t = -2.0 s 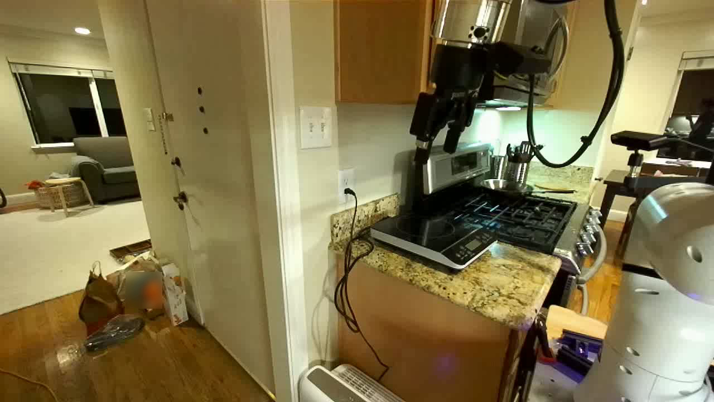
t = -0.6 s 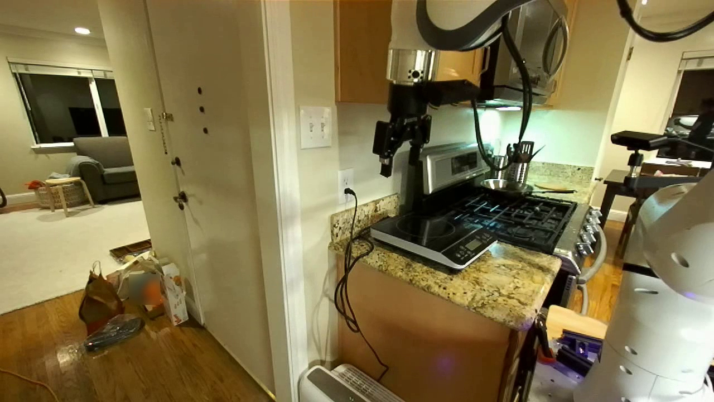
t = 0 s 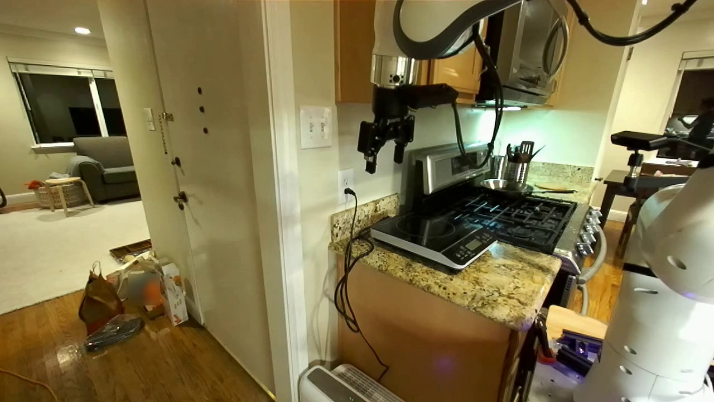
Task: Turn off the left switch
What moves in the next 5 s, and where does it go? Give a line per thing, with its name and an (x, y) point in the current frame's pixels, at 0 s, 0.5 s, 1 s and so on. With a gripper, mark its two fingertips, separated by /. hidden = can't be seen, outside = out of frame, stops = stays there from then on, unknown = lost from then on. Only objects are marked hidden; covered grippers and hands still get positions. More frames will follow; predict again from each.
gripper: (396, 161)/(372, 170) (393, 168)/(362, 171) (366, 167)/(334, 159) (352, 167)/(320, 158) (351, 165)/(320, 153) (347, 159)/(320, 144) (348, 159)/(321, 143) (339, 145)/(315, 125) (338, 143)/(316, 123) (337, 142)/(316, 122) (329, 145)/(308, 124)

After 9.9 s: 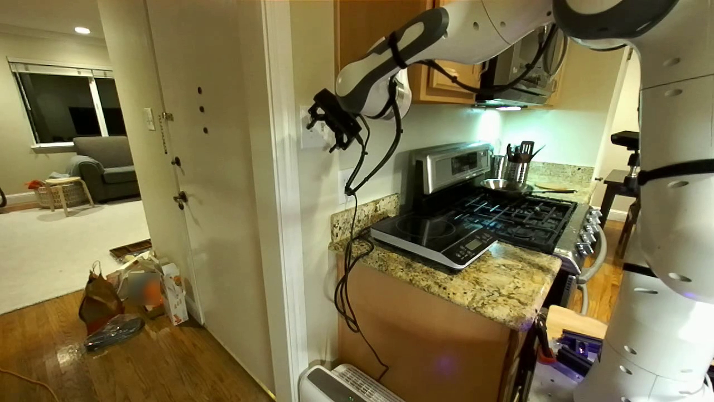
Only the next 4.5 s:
gripper: (331, 150)/(311, 129) (327, 146)/(307, 125) (327, 143)/(308, 121) (331, 142)/(311, 121) (332, 144)/(312, 123) (332, 146)/(312, 125) (338, 155)/(317, 136) (330, 151)/(306, 131) (348, 168)/(318, 154) (392, 189)/(358, 190)

